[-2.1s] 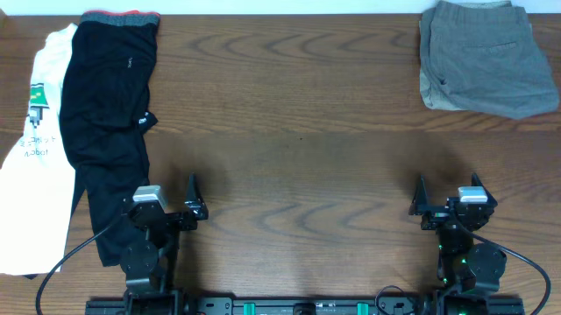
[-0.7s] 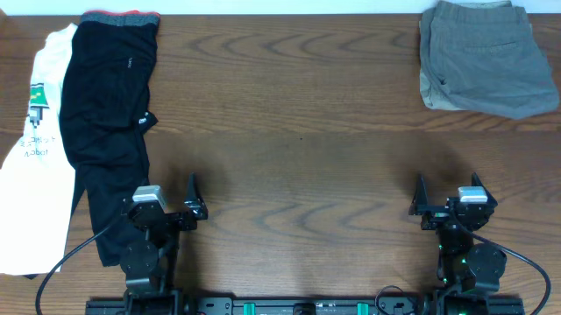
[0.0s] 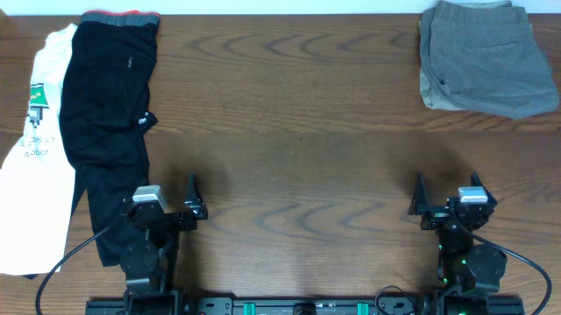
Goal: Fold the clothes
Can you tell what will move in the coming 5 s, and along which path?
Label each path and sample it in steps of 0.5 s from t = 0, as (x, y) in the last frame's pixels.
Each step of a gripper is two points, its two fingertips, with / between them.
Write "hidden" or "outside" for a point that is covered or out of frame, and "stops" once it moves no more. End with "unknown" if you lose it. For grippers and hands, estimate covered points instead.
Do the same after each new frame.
robot's left gripper: (151, 179)/(195, 175) (152, 179)/(196, 175) (142, 145)/(189, 141) (144, 115)/(190, 112) (155, 103)/(199, 102) (132, 45)/(176, 35) (119, 74)/(157, 63) (118, 82)/(151, 79) (132, 86)/(162, 86) (131, 84)/(159, 85) (131, 87)/(150, 87)
robot's right gripper: (420, 174)/(470, 173) (426, 166)/(481, 164) (429, 145)/(484, 141) (408, 94)/(454, 81) (397, 77)/(434, 67) (400, 68)/(443, 61) (395, 84)/(439, 79) (390, 85)/(429, 84) stops

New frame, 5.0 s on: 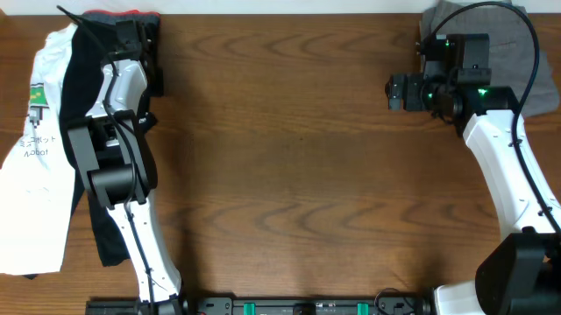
black leggings with red waistband: (110, 129) (111, 129) (146, 132) (203, 135) (203, 136) (209, 133) (200, 135) (208, 108) (209, 96) (154, 94) (143, 72)
white printed T-shirt: (40, 171) (40, 171) (64, 166) (104, 159) (116, 156) (116, 156) (114, 154) (121, 142) (133, 140) (113, 150) (124, 138)
plain black shirt: (70, 171) (70, 171) (93, 162) (131, 147) (139, 144) (139, 144) (137, 144) (155, 133) (165, 128) (140, 133) (146, 117)
robot's left gripper: (131, 87)/(150, 87) (131, 89)/(132, 89) (134, 59)/(135, 59) (233, 73)/(234, 73) (201, 70)/(202, 71) (215, 80)/(216, 80) (219, 58)/(220, 58) (199, 10)/(200, 10) outside outside outside
robot's right gripper: (387, 87)/(429, 85) (387, 87)/(430, 85) (387, 87)/(429, 85) (385, 90)/(427, 88) (384, 91)/(427, 90) (384, 90)/(426, 89) (382, 87)/(423, 85) (380, 87)/(422, 86) (379, 89)/(420, 87) (379, 89)/(420, 88) (377, 93)/(417, 92)

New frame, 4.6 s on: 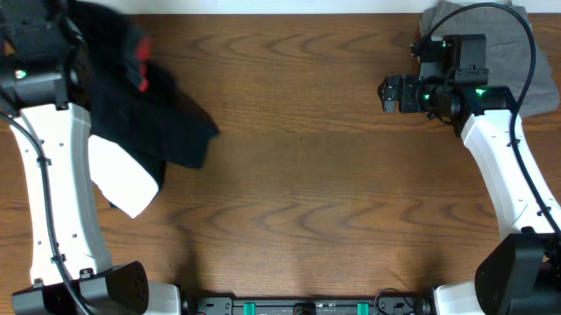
black leggings with red waistband: (136, 94) (146, 64) (159, 55) (147, 90) (131, 121) (131, 121) (131, 121) (133, 121) (138, 110) (149, 87) (217, 87)
white printed T-shirt: (105, 153) (130, 133) (148, 121) (132, 116) (116, 109) (116, 109) (116, 109) (116, 109) (117, 114) (121, 122) (158, 118)
plain black shirt: (131, 136) (152, 110) (167, 98) (156, 115) (145, 129) (145, 129) (145, 129) (145, 129) (150, 127) (164, 122) (196, 118)
robot's left gripper: outside outside outside outside outside (41, 54)/(84, 36) (24, 85)/(60, 66) (56, 114)/(83, 95) (68, 85)/(69, 84) outside (243, 29)/(244, 29)
robot's right gripper: (379, 89)/(420, 88) (376, 97)/(415, 96) stops

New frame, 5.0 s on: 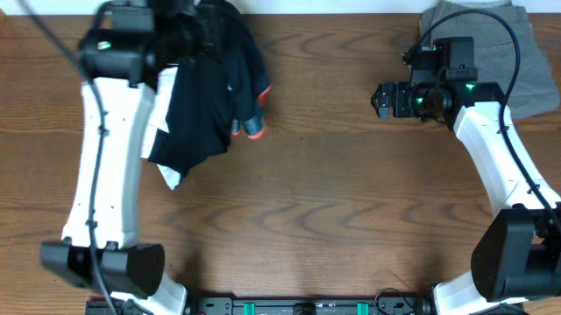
black leggings with red waistband: (215, 86) (251, 110) (273, 124) (273, 124) (273, 124) (273, 124) (273, 124) (273, 124) (273, 124) (278, 122) (310, 108)
white printed T-shirt: (158, 118) (157, 110) (156, 105) (156, 105) (152, 106) (142, 109) (133, 109) (127, 109) stops
plain black shirt: (195, 118) (220, 122) (235, 124) stops
robot's left gripper: (234, 26)/(236, 26) (319, 80)/(321, 81) (250, 71)/(289, 78) (196, 84)/(235, 86) (184, 88)/(206, 88) (118, 79)/(132, 77) (71, 92)/(110, 78) (112, 116)/(145, 94) (113, 114)/(147, 91) stops
robot's right gripper: (373, 99)/(412, 98) (401, 93)/(439, 98) (410, 90)/(446, 98) (405, 88)/(441, 94) (404, 88)/(440, 94) (405, 88)/(441, 94) (405, 87)/(441, 93) (388, 91)/(424, 94) (321, 112)/(344, 107) (323, 109)/(323, 109) (368, 77)/(368, 77)

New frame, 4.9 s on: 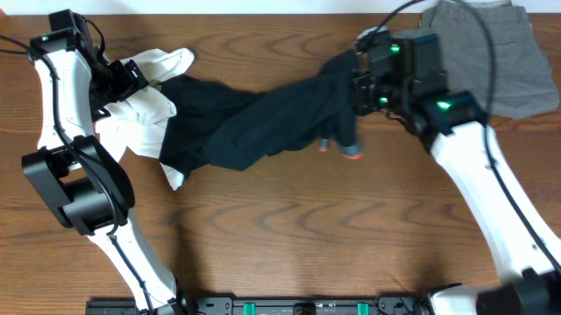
black leggings with red waistband: (294, 114) (374, 86) (436, 68) (423, 91) (412, 109) (408, 109) (400, 109) (396, 109) stops
white printed T-shirt: (127, 109) (128, 109) (130, 109) (135, 107) (138, 105) (121, 106) (57, 112) (52, 114) stops
plain black shirt: (231, 123) (237, 121) (241, 120) (241, 120) (240, 120) (220, 114) (158, 96) (153, 96) (147, 98) (140, 101) (140, 97)
robot's left gripper: (113, 112)/(146, 89) (112, 110)/(145, 87) (129, 101)/(167, 88) (225, 96)/(239, 101) (254, 112)/(256, 113) (205, 103)/(207, 104) (124, 96)/(126, 96) (109, 89)/(118, 84) (136, 79)/(155, 73) (205, 86)/(221, 90) (158, 60)/(183, 60)
robot's right gripper: (356, 79)/(356, 79) (433, 4)/(433, 4) outside (461, 6)/(461, 6) (457, 9)/(457, 9) (454, 14)/(454, 14) (436, 24)/(436, 24) (426, 28)/(426, 28) stops

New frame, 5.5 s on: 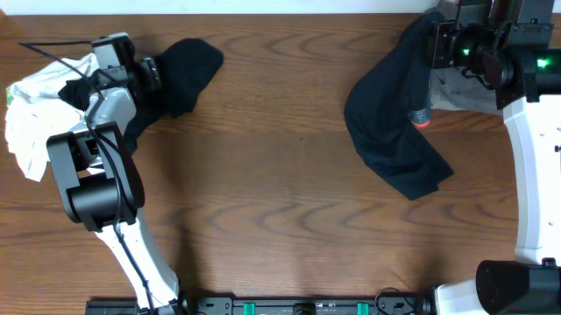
black leggings with red waistband: (394, 110) (377, 106) (325, 90) (301, 107) (322, 132) (323, 131) (323, 131) (323, 131) (320, 132) (315, 133) (314, 133)
robot's left gripper: (126, 78)/(156, 71) (164, 63)/(197, 57) (118, 77)/(149, 62) (117, 83)/(146, 66) (141, 83)/(172, 71) (216, 127)/(247, 129) (275, 133)/(298, 145) (303, 147)/(324, 159) (302, 157)/(313, 162) (289, 154)/(289, 154) (253, 75)/(254, 75)
robot's right gripper: (424, 32)/(425, 32) (388, 20)/(388, 20) outside (358, 0)/(364, 1) (372, 39)/(406, 45) (392, 65)/(431, 69) (408, 73)/(443, 78) (399, 91)/(430, 95) (398, 87)/(429, 91) (398, 86)/(429, 89) (385, 81)/(415, 81)

